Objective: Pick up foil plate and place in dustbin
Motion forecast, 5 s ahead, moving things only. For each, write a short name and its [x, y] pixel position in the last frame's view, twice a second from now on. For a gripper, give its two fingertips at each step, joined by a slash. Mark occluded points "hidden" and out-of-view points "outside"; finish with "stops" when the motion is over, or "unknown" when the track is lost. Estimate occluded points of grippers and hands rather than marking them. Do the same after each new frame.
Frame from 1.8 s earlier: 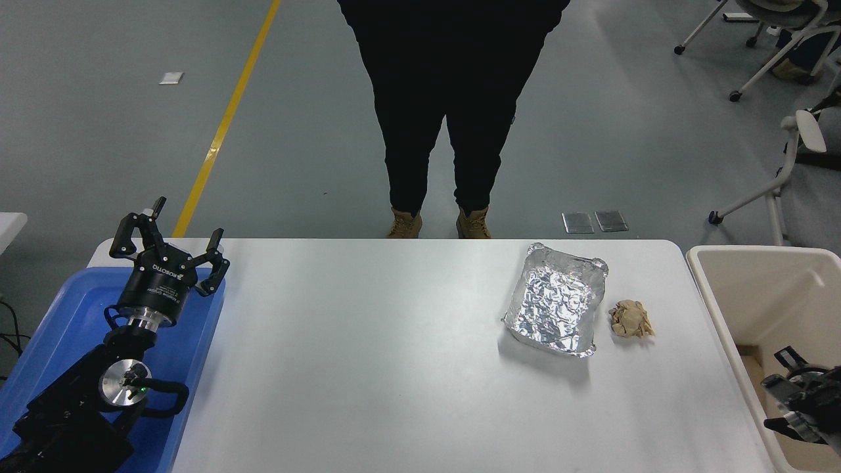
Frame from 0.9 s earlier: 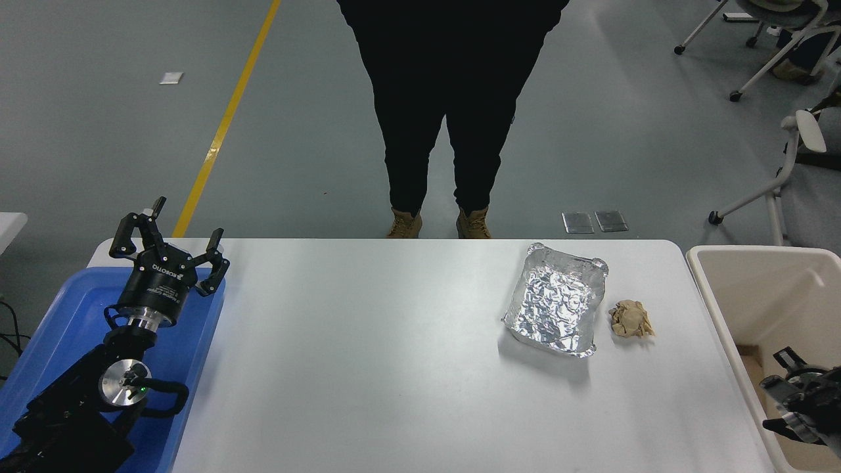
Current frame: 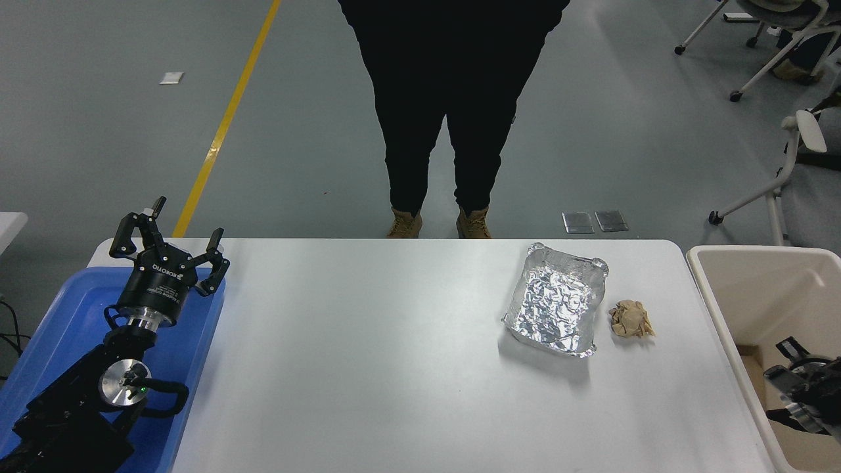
robot's right gripper: [819, 374]/[819, 374] [814, 310]/outside [804, 195]/outside [709, 131]/[761, 166] [642, 163]/[703, 196] [637, 196]/[707, 224] [631, 222]/[701, 250] [621, 256]/[679, 284] [591, 273]/[640, 299] [577, 287]/[623, 311] [577, 301]/[618, 324]

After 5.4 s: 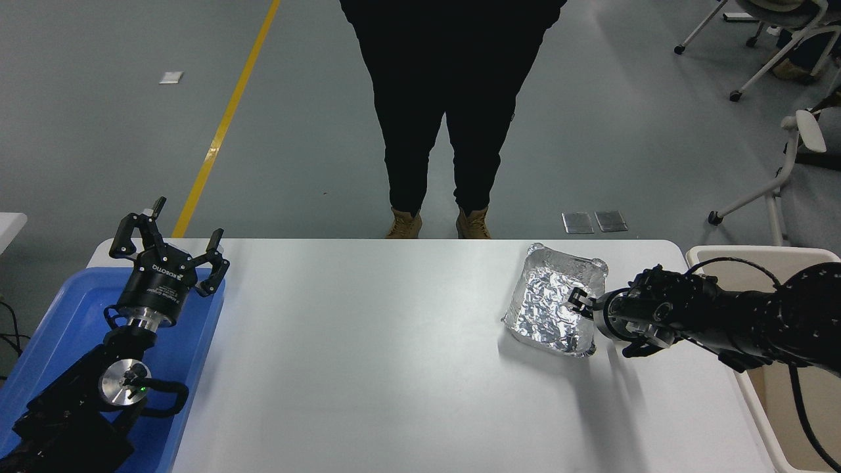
foil tray: [556, 300] [559, 299] [570, 292] [574, 264] [628, 187] [676, 115] [735, 107] [794, 134] [835, 231] [828, 314] [811, 343]
robot's right gripper: [582, 310]/[610, 327] [585, 318]/[604, 329] [591, 325]/[591, 325] [596, 298]/[596, 298] [652, 228]/[652, 228] [711, 145]/[711, 145] [732, 142]/[732, 142] [836, 166]/[836, 166] outside outside outside

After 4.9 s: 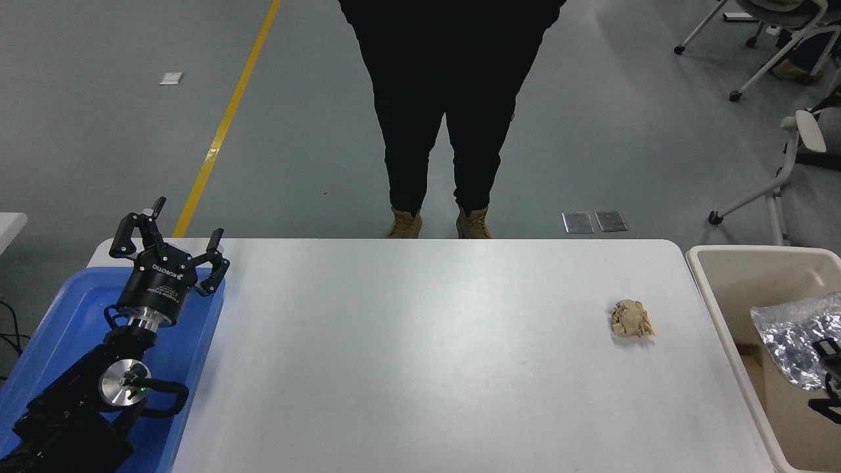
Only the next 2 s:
foil tray: [816, 340] [789, 353] hidden hidden hidden
robot's right gripper: outside [829, 363]/outside [840, 319]/outside [760, 254]/[803, 296] [680, 214]/[735, 248]

